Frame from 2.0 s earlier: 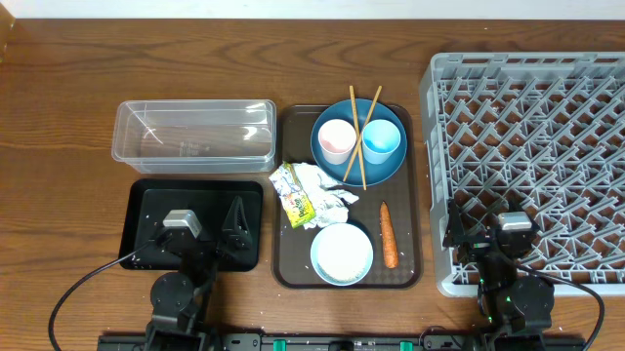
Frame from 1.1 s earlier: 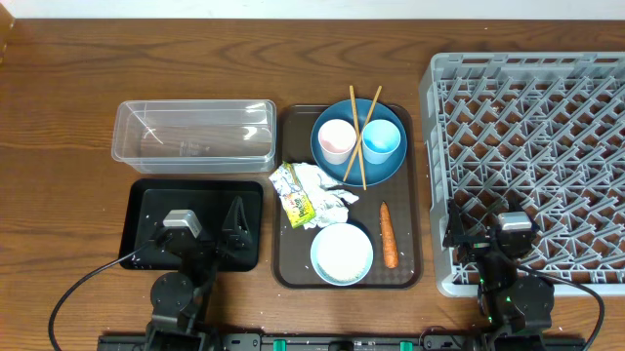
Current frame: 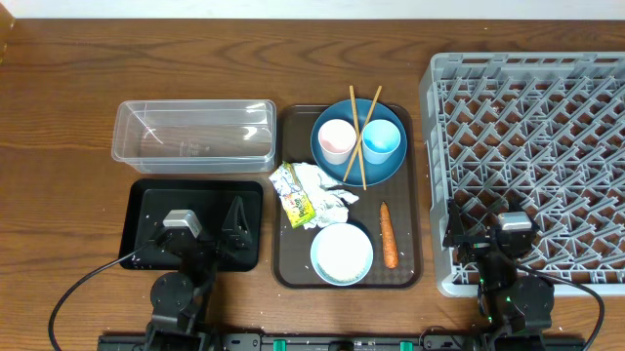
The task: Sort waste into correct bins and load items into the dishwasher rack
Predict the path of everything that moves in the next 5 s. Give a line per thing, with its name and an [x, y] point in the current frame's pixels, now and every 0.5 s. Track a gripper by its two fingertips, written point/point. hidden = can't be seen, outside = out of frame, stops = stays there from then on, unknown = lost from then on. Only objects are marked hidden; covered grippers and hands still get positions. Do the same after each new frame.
crumpled white napkin: [318, 195] [318, 195] [318, 195] [318, 195] [318, 195] [318, 195] [318, 195] [310, 181] [295, 157] [281, 133] [211, 107]
robot's left gripper: [192, 200]/[239, 199] [195, 199]/[241, 199] [193, 204]/[245, 203] [254, 156]/[299, 155] [307, 189]/[339, 190] [307, 194]/[342, 205] [308, 194]/[342, 205] [326, 197]/[333, 200] [326, 186]/[327, 187] [309, 155]/[310, 155] [217, 98]/[218, 97]

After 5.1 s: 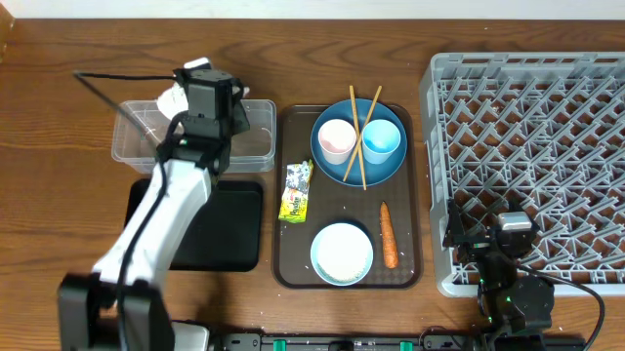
crumpled white napkin: [194, 101] [215, 138] [217, 141] stops
yellow-green foil wrapper: [296, 192] [296, 192] [296, 192] [296, 192] [296, 192] [297, 194] [284, 184] [250, 156] [228, 141] [233, 137] [233, 137]
robot's left gripper: [218, 105]/[219, 105] [210, 127]/[242, 117] [250, 159]/[280, 154] [290, 192]/[319, 193] [298, 187]/[322, 189] [303, 175]/[318, 176] [307, 173]/[308, 173] [241, 117]/[242, 116] [209, 123]/[225, 116] [198, 115]/[229, 103] [277, 202]/[304, 202]

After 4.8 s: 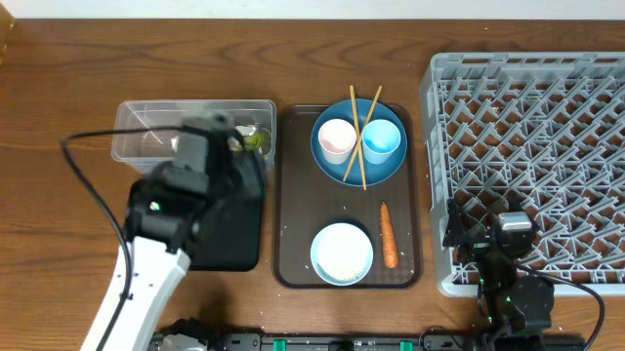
light blue bowl: [342, 253] [342, 253] [342, 253] [342, 253] [339, 253] [326, 250] [292, 234] [221, 206] [182, 205] [187, 213] [196, 201]
white rice: [342, 254] [342, 254] [342, 254] [342, 254] [339, 254] [326, 251] [306, 241] hidden [182, 210] [186, 223] [193, 223]
robot's left gripper: [239, 171]/[269, 165] [303, 232]/[330, 237] [313, 245]/[336, 250] [360, 258]/[384, 267] [364, 260]/[384, 269] [368, 265]/[370, 266] [332, 241]/[333, 241] [257, 201]/[258, 201] [207, 191]/[209, 191] [202, 199]/[203, 199] [200, 187]/[200, 186]

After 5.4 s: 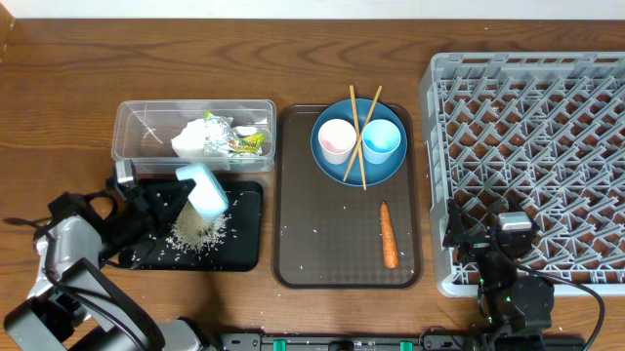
light blue bowl: [203, 191] [203, 197] [202, 200] [210, 186] [268, 209] [300, 221] [318, 227] stops
robot's left gripper: [191, 183]/[191, 182] [188, 189]/[187, 188] [188, 189]/[188, 189] [198, 171]/[198, 171] [297, 208]/[298, 209] [351, 230]/[352, 230] [340, 226]/[362, 232] [383, 223]/[406, 231] [384, 242]/[406, 249] [390, 246]/[400, 249] [344, 216]/[356, 218]

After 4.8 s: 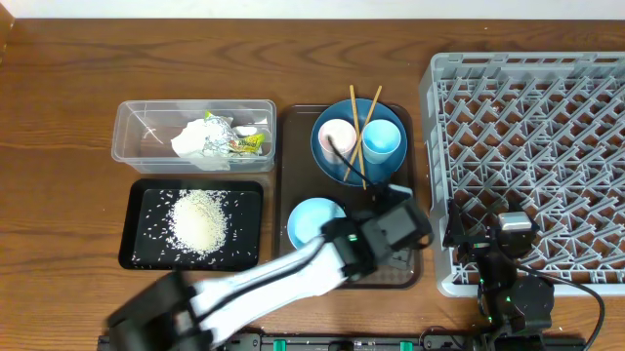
robot's left gripper: [391, 235]/[402, 238] [251, 207]/[263, 206] [220, 226]/[231, 223] [219, 228]/[234, 224] [216, 191]/[237, 186] [239, 179]/[267, 174] [255, 190]/[273, 188] [241, 189]/[261, 185] [216, 192]/[242, 186] [159, 207]/[181, 192] [157, 209]/[178, 193]
robot's right gripper: [452, 201]/[507, 197] [452, 201]/[507, 197] [452, 201]/[507, 197] [452, 201]/[507, 197] [452, 201]/[507, 197] [452, 201]/[506, 197] [450, 204]/[501, 202] [445, 202]/[496, 204] [340, 216]/[383, 196] [292, 236]/[318, 217] [291, 252]/[304, 241]

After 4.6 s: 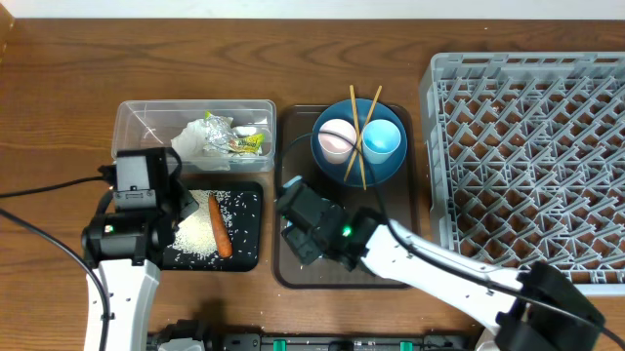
light blue bowl: hidden hidden [318, 227] [318, 227] [318, 227] [319, 227] [323, 227] [330, 223] [336, 216] [425, 135] hidden
robot's left gripper: [157, 208]/[178, 192] [157, 209]/[178, 193] [156, 213]/[180, 195] [155, 214]/[180, 196] [156, 215]/[180, 196] [156, 216]/[181, 198] [156, 217]/[181, 198] [156, 217]/[181, 198] [148, 222]/[189, 193] stops
robot's right gripper: [291, 237]/[314, 221] [293, 251]/[302, 243] [290, 239]/[290, 239] [291, 248]/[300, 240] [303, 243]/[314, 235] [348, 218]/[364, 216] [346, 229]/[357, 229] [350, 229]/[350, 229] [358, 223]/[358, 223] [461, 128]/[461, 128] outside

